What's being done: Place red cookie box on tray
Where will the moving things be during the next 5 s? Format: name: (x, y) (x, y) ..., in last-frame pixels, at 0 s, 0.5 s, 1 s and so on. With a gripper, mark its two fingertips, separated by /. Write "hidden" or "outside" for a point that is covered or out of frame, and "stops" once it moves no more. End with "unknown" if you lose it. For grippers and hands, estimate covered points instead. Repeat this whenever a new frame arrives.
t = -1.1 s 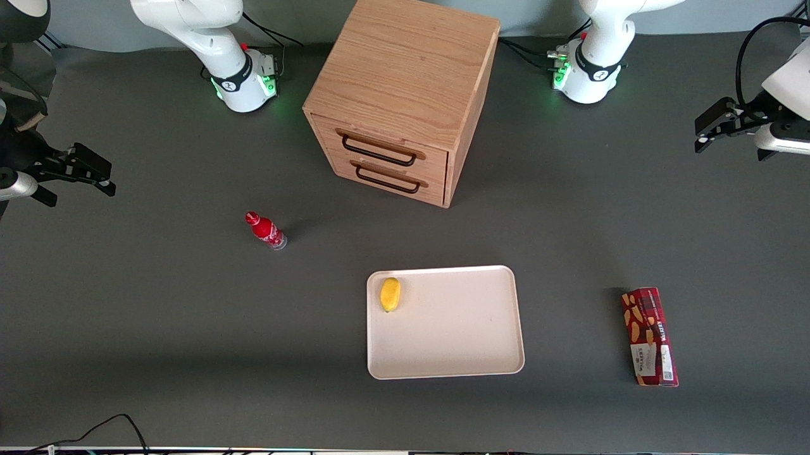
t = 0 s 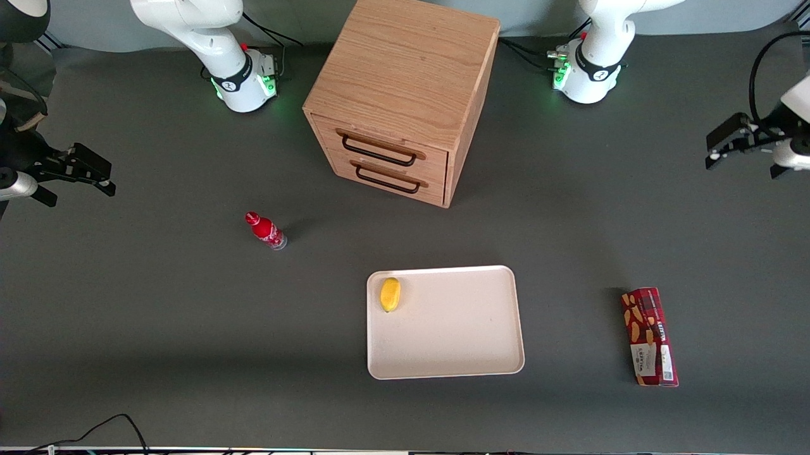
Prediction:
red cookie box: (649, 336) (649, 336) (649, 336) (653, 339) (658, 342) (664, 328) (618, 288) (532, 281) (502, 316) stops
gripper: (707, 166)/(767, 175) (681, 288)/(730, 297) (657, 344)/(700, 350) (645, 356)/(685, 359) (656, 359)/(666, 360) (682, 356)/(688, 356) (635, 304)/(642, 303) (523, 303)/(529, 303) (497, 337)/(503, 337) (495, 336)/(500, 336) (492, 338)/(510, 338)

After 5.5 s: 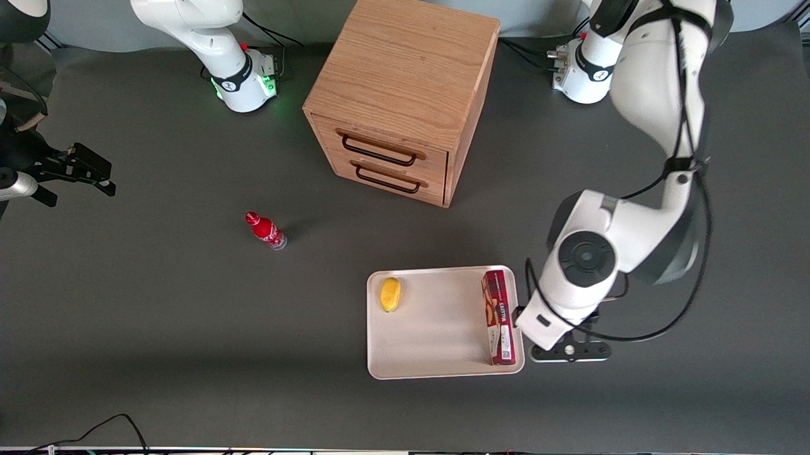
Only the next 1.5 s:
gripper: (525, 328)/(569, 326) (640, 264)/(696, 269) (700, 204)/(760, 210) unknown

